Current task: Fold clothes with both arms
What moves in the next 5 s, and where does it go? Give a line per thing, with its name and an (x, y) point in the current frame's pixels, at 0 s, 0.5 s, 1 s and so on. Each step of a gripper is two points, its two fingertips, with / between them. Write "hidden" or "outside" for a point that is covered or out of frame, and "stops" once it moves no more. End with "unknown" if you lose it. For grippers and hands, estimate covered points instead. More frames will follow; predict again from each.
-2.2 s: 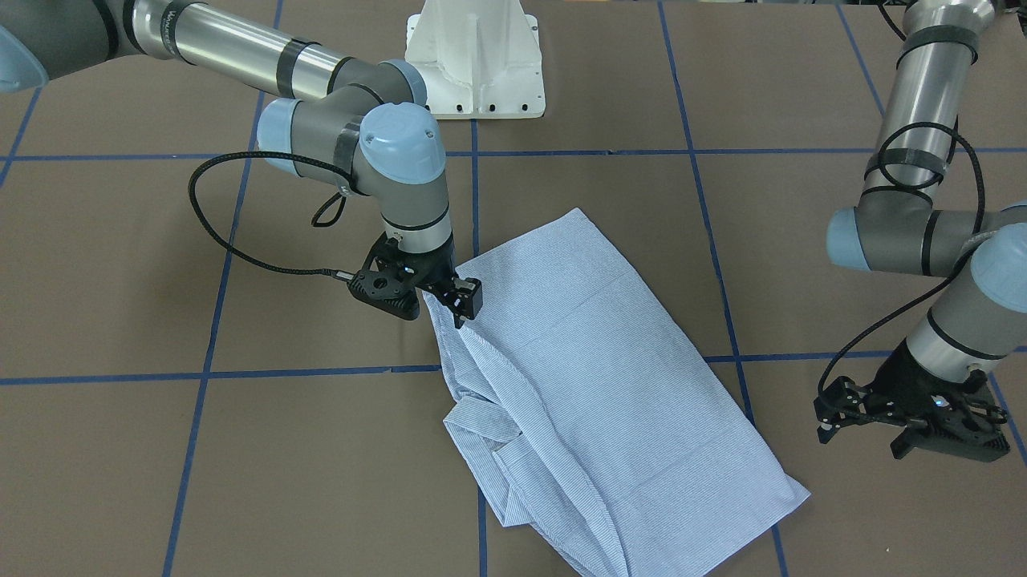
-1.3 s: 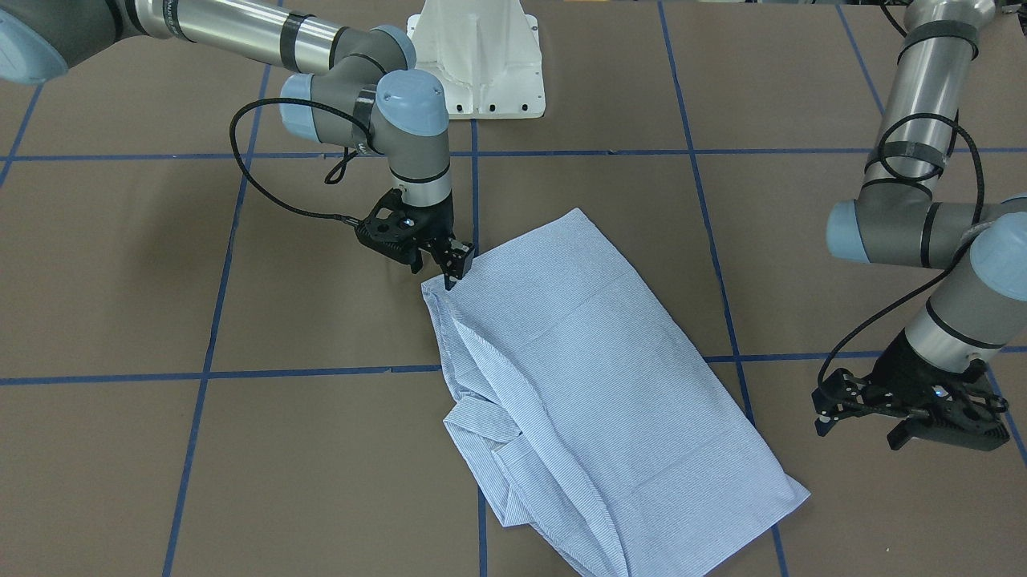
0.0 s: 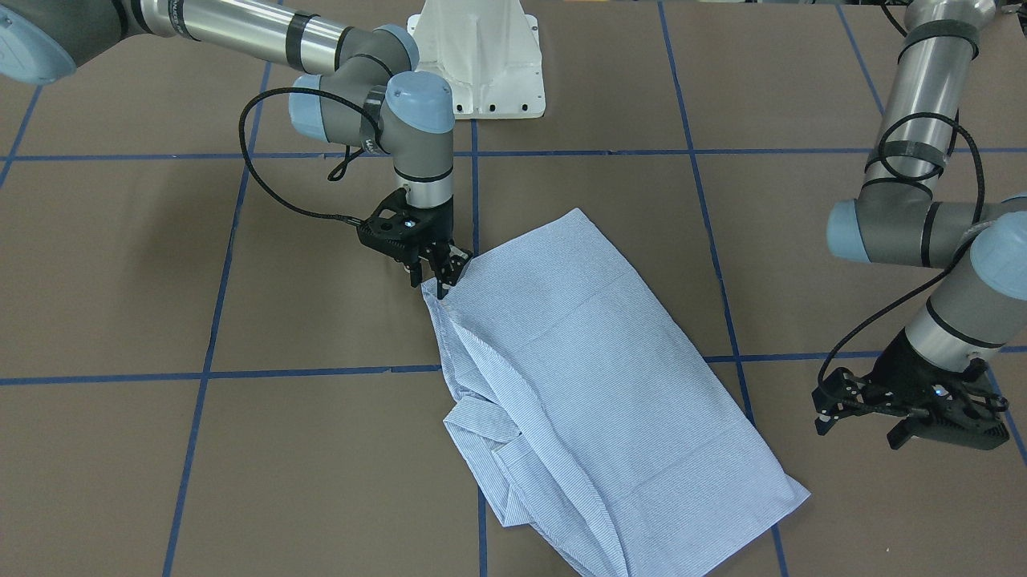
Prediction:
light blue shirt: (600, 407) (600, 407) (600, 407) (589, 397) (566, 375) (543, 353) (536, 346) stops
robot's left gripper: (888, 444)/(820, 430) (888, 444)/(820, 430) (887, 441)/(820, 427) (881, 432)/(815, 417) (792, 346)/(736, 329) (648, 190)/(604, 176) (585, 144)/(551, 145) (560, 145)/(536, 150) (561, 157)/(542, 161) (567, 167)/(549, 171) (565, 169)/(550, 173)
robot's right gripper: (442, 296)/(417, 285) (440, 294)/(421, 286) (434, 290)/(431, 288) (430, 274)/(429, 274) (416, 211)/(415, 211) (412, 183)/(411, 183) stops

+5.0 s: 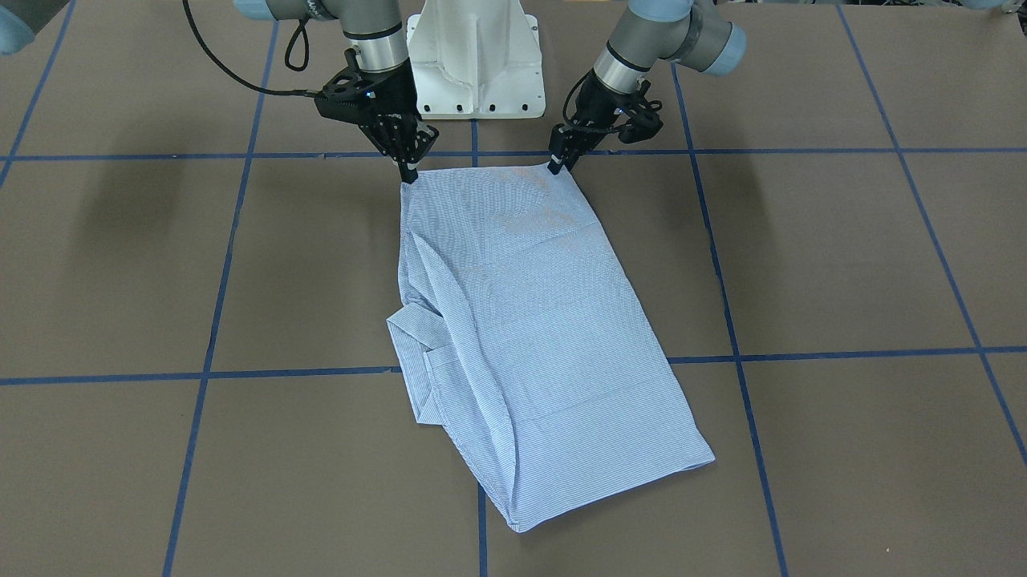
light blue shirt: (536, 346) (536, 345) (522, 319) (499, 277) (476, 234) (478, 245) (487, 269) (495, 291) (502, 309) (510, 324) (506, 326)
robot's left gripper: (565, 169)/(550, 173) (564, 170)/(551, 173) (556, 168)/(550, 170) (540, 144)/(540, 144) (527, 80)/(527, 80) (545, 77)/(545, 77) (564, 171)/(564, 171) (587, 275)/(587, 275) (601, 340)/(601, 340) (615, 369)/(615, 369) (635, 382)/(619, 383)
robot's right gripper: (411, 181)/(410, 181) (410, 180)/(408, 180) (409, 180)/(408, 180) (385, 164)/(384, 164) (366, 82)/(365, 82) (369, 101)/(368, 100) (384, 193)/(382, 192) (409, 296)/(407, 296) (418, 353)/(417, 353) (407, 368)/(406, 367) (409, 377)/(384, 370)

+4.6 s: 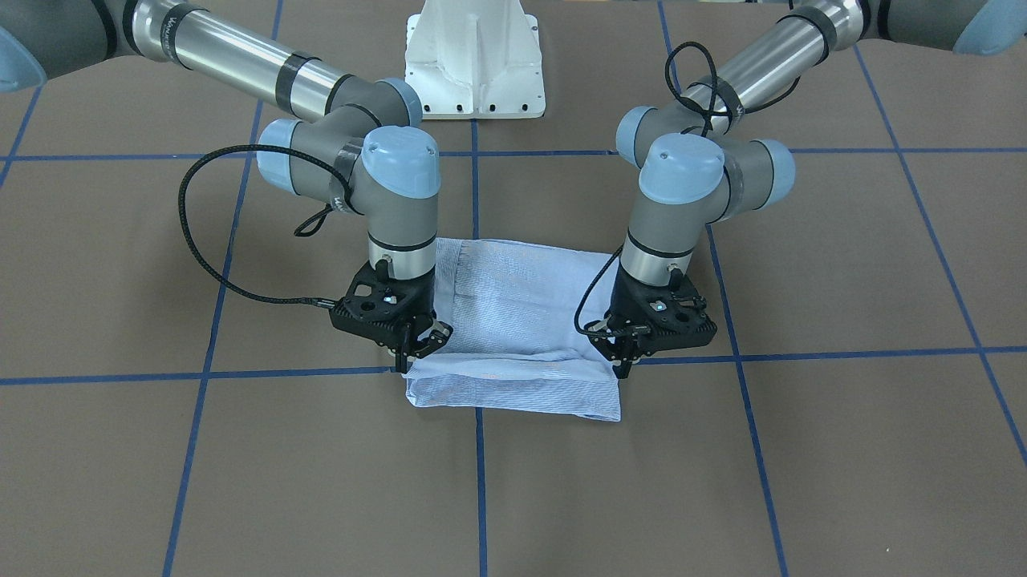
robot's left gripper: (619, 374)/(618, 375) (652, 382)/(621, 382) (778, 365)/(711, 349) (990, 338)/(915, 311) outside outside outside stops
robot's right gripper: (405, 370)/(403, 369) (405, 380)/(373, 372) (324, 394)/(253, 388) (94, 367)/(10, 382) outside outside outside stops

